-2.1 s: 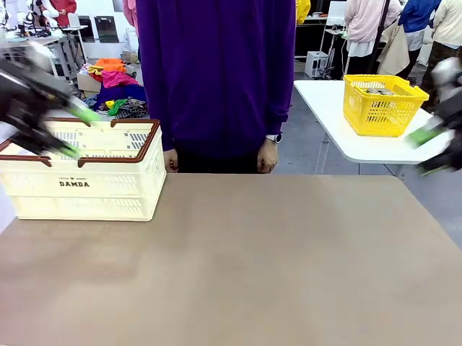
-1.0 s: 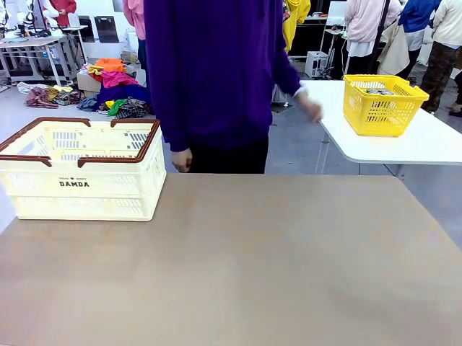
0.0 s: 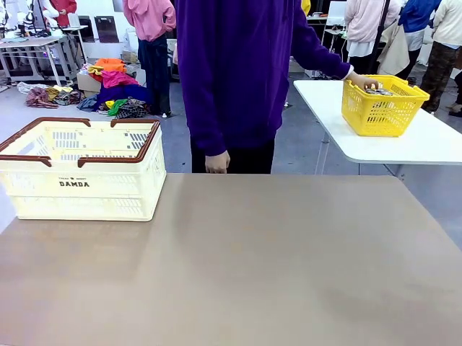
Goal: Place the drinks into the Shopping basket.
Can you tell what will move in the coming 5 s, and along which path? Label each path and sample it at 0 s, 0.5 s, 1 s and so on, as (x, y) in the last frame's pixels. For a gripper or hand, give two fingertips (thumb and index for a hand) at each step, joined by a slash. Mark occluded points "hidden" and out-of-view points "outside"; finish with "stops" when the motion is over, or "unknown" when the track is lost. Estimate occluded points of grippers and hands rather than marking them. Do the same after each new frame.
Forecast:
green soda can: (370, 105) (377, 69) (376, 79) (360, 210) (361, 230) stops
hand on the left: (226, 169)/(222, 174) (218, 171)/(213, 175) (202, 170)/(197, 175) (173, 160)/(170, 164) (173, 153)/(169, 157) (187, 163)/(182, 168) (188, 168)/(184, 172) (186, 171)/(181, 175) (193, 171)/(188, 175) (201, 169)/(197, 173) (209, 170)/(204, 174)
hand on the right: (366, 90)/(376, 88) (368, 58)/(379, 50) (363, 70)/(377, 60) (343, 198)/(363, 192) (331, 214)/(355, 209) (289, 174)/(298, 176) (281, 169)/(286, 172) (283, 174)/(288, 178) (282, 169)/(287, 173) (295, 143)/(299, 143) (354, 101)/(363, 89)
robot's right gripper: outside outside outside outside outside outside outside outside outside (423, 227)/(401, 209) (421, 227)/(400, 209)

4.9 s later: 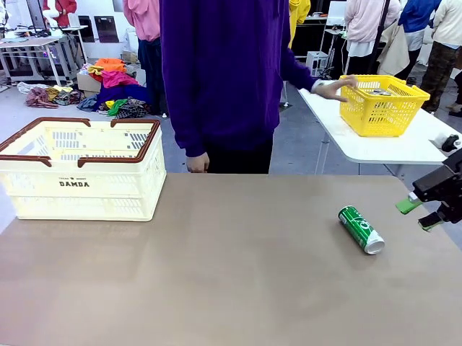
green soda can: (361, 230) (361, 230) (361, 230) (361, 230) (361, 230) (402, 222) (445, 202) (422, 182) (412, 171) (357, 163) (254, 154)
blue Pocari Sweat can: (375, 109) (374, 111) (373, 112) (373, 97) (350, 86) (299, 142) (288, 224) (297, 254) stops
hand on the left: (206, 169)/(201, 173) (212, 170)/(207, 174) (212, 170)/(207, 174) (209, 170)/(204, 174) (202, 170)/(197, 174) (189, 167)/(185, 172) (181, 159)/(177, 163) (184, 160)/(180, 164) (195, 167)/(190, 171) (198, 170)/(193, 174) (193, 172)/(189, 177)
hand on the right: (346, 100)/(357, 86) (359, 104)/(366, 95) (365, 98)/(374, 94) (369, 86)/(380, 83) (342, 78)/(359, 75) (291, 128)/(309, 130) (279, 206)/(298, 216) (277, 193)/(290, 199) (279, 162)/(282, 165) (285, 165)/(288, 169) (287, 173)/(292, 177)
robot's right gripper: (422, 227)/(401, 209) (401, 232)/(375, 223) (385, 228)/(358, 228) (376, 229)/(350, 231) (370, 232)/(350, 234) (384, 229)/(368, 228) outside (421, 192)/(413, 178) (422, 180)/(414, 163) (344, 167)/(334, 151) (256, 165)/(242, 150)

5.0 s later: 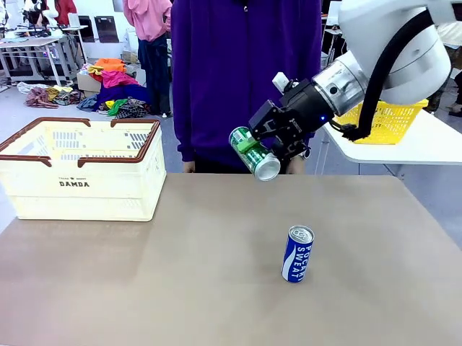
green soda can: (254, 154) (244, 173) (221, 208) (214, 223) (210, 233) (205, 238) stops
hand on the left: (193, 172)/(189, 177) (194, 170)/(190, 174) (193, 163)/(189, 167) (189, 160)/(185, 164) (186, 159)/(182, 163) (186, 162)/(182, 166) (187, 165)/(183, 169) (186, 166)/(182, 170) (187, 166)/(183, 170) (185, 164)/(180, 169) outside
hand on the right: (287, 173)/(292, 177) (286, 169)/(290, 173) (283, 162)/(287, 165) outside outside outside outside (269, 169)/(272, 172) (270, 169)/(273, 172) (268, 168)/(271, 172) outside
robot's right gripper: (256, 165)/(242, 150) (262, 164)/(247, 150) (227, 209)/(206, 203) (226, 239)/(206, 237) (220, 237)/(200, 236) (214, 242)/(193, 241) (217, 232)/(185, 228) (235, 178)/(204, 165) (379, 120)/(381, 70) (460, 129)/outside (434, 165)/(461, 123)

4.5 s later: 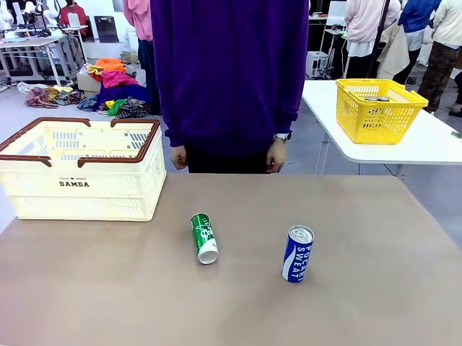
robot's left gripper: outside outside outside (9, 103)/(10, 149) (191, 199)/(158, 215) (201, 212)/(167, 217) (215, 226)/(177, 228) (223, 223)/(187, 227) (223, 223)/(188, 228) (220, 242)/(186, 243) (220, 244)/(189, 246)
robot's right gripper: (460, 129)/outside (434, 165)/(461, 123) (442, 156)/outside stops

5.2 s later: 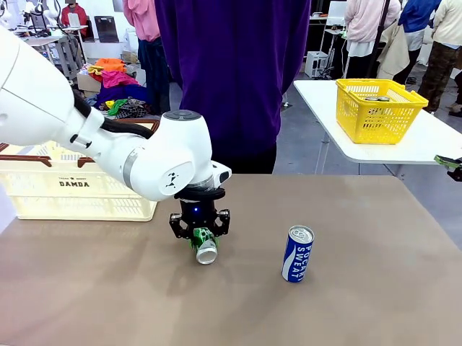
green soda can: (204, 239) (195, 207) (186, 174) (177, 141) (176, 145) (144, 129) (109, 127) (99, 145) (100, 160) (102, 170) (108, 181)
robot's left gripper: (218, 245)/(193, 246) (215, 245)/(195, 245) (222, 216)/(201, 216) (188, 153)/(168, 151) (182, 155)/(163, 153) (162, 131)/(142, 133) (111, 127)/(92, 128) (109, 153)/(90, 152) (111, 170)/(93, 170) (113, 176)/(94, 176) (118, 167)/(89, 167)

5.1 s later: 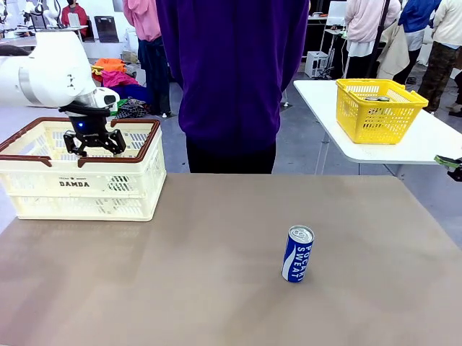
green soda can: (110, 184) (126, 185) (130, 186) (134, 187) stops
blue Pocari Sweat can: (369, 115) (369, 115) (369, 115) (369, 115) (369, 115) (369, 115) (369, 115) (369, 115) (369, 115) (375, 81) (373, 61)
hand on the right: outside outside outside outside outside outside (302, 121)/(308, 125) (363, 80)/(370, 79) (363, 98)/(378, 98) (370, 76)/(382, 68) (365, 62)/(385, 55)
robot's left gripper: (118, 165)/(89, 164) (118, 107)/(88, 117) (50, 98)/(35, 132) (25, 128)/(28, 167) (20, 122)/(22, 163) (20, 124)/(22, 164) (20, 124)/(22, 164) (114, 129)/(93, 163) (202, 173)/(164, 188) (201, 168)/(163, 187) (260, 189)/(214, 201)

